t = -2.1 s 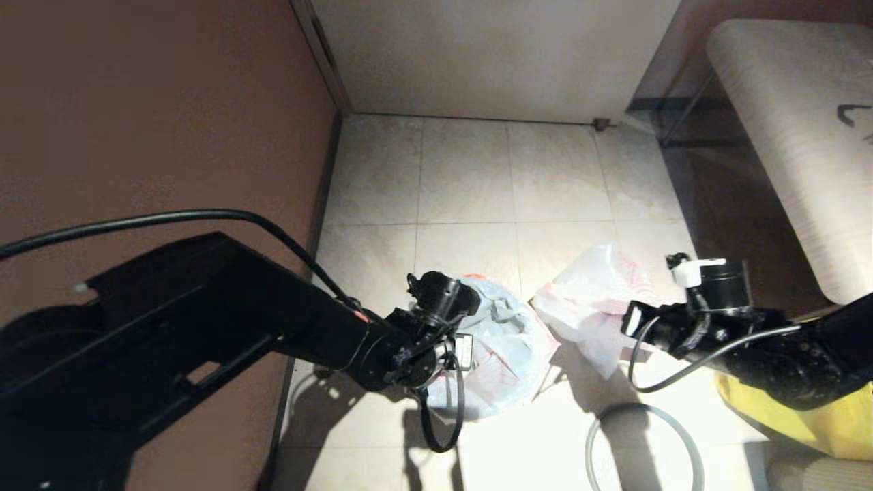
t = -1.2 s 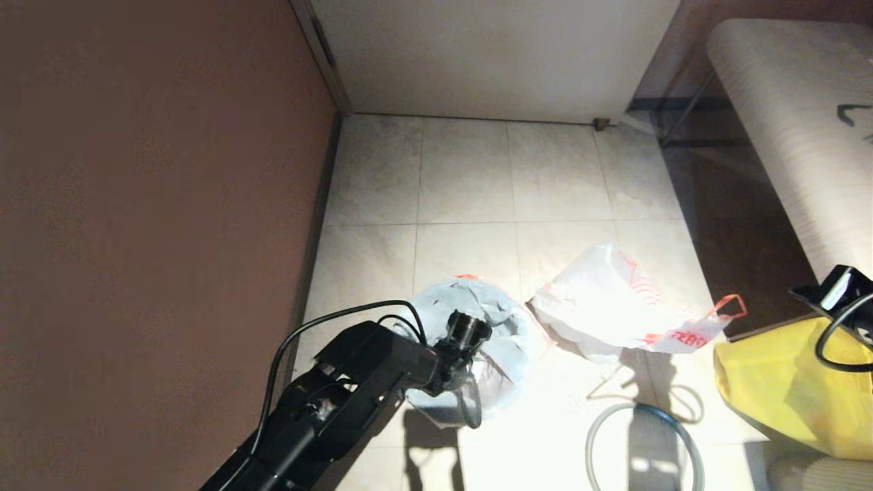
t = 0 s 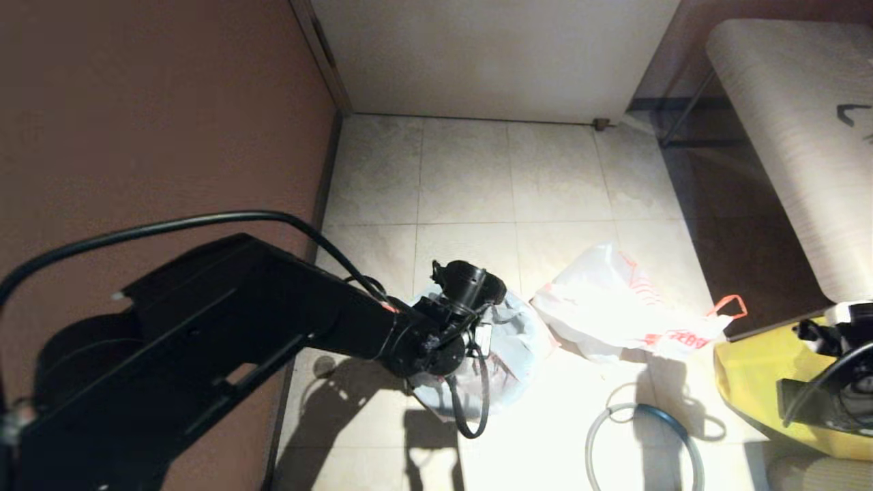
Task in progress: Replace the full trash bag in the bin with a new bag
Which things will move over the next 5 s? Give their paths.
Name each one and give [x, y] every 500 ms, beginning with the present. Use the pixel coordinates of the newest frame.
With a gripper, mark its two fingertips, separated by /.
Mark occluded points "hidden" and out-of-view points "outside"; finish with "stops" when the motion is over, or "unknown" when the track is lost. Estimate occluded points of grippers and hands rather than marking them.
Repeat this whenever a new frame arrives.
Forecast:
grey bin rim ring: [644, 461] [644, 461] [644, 461] [644, 461] [644, 461] [648, 442] [652, 423] [662, 391] [672, 324] [658, 276] [546, 307]
white bag with red handles: [621, 306] [621, 306] [620, 306] [620, 307] [619, 308] [619, 307] [618, 306] [617, 300] [609, 296] [604, 296] [607, 309]
robot's left gripper: [459, 329]/[460, 330] [463, 264]/[464, 264] [465, 223]/[467, 223] [454, 212]/[455, 212] [455, 211]/[457, 211] [452, 197]/[453, 197] [446, 187]/[447, 187] [440, 161]/[442, 161] [412, 121]/[413, 120] [394, 100]/[396, 100] [384, 93]/[386, 93]
robot's right gripper: [790, 410]/[791, 410] [723, 401]/[724, 401] [685, 414]/[686, 414] [659, 427]/[675, 417] [645, 418]/[672, 401] [654, 417]/[671, 407] [673, 418]/[675, 416] [728, 375]/[731, 374] [802, 310]/[806, 310] [746, 266]/[751, 267] [601, 272]/[605, 272]

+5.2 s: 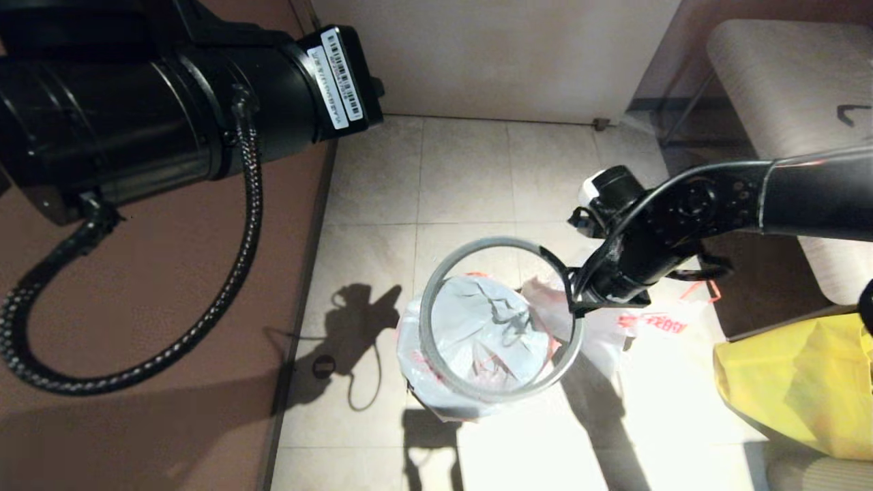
grey bin rim ring: [501, 319] [470, 343] [460, 341] [473, 341] [479, 342] [472, 349] stops
robot's left gripper: [379, 90]/[381, 90] [370, 86]/[372, 85] [378, 92]/[380, 92] [373, 88]/[375, 87] [383, 98]/[385, 98] [373, 97]/[375, 96] [381, 111]/[382, 110] [412, 256]/[413, 256] [428, 309]/[429, 309] [425, 326]/[425, 326] [421, 327]/[422, 327]
robot's right gripper: [575, 305]/[578, 305] [531, 339]/[534, 339] [524, 328]/[527, 328] [540, 328]/[543, 328] [547, 324]/[550, 323] [532, 323]/[544, 320] [516, 313]/[556, 308] [522, 316]/[523, 316] [518, 322]/[519, 322] [519, 331]/[519, 332] [524, 326]/[525, 326]

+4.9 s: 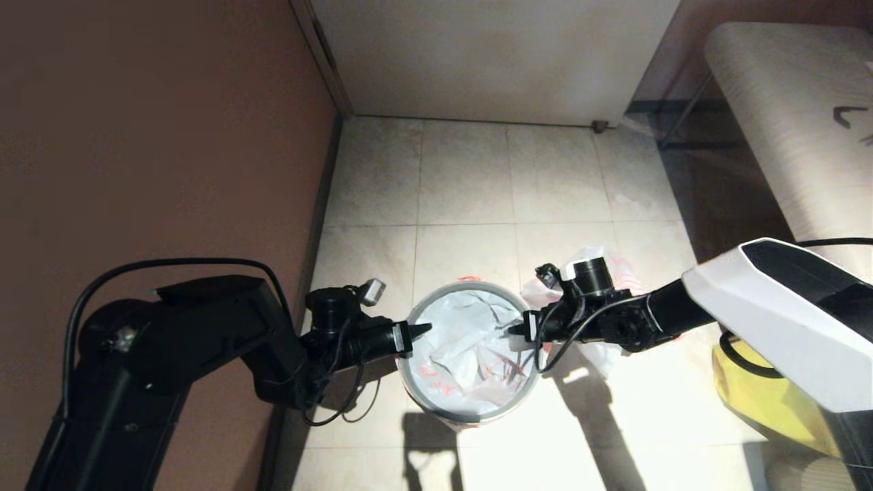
robot's left gripper: [421, 329]/[422, 329] [404, 292]/[405, 292] [347, 263]/[348, 263] [263, 228]/[265, 229] [66, 197]/[68, 197] outside outside outside outside stops
robot's right gripper: [522, 327]/[523, 327] [583, 306]/[584, 306] [645, 290]/[647, 290] [739, 300]/[740, 300] [865, 289]/[867, 289] outside outside outside outside stops

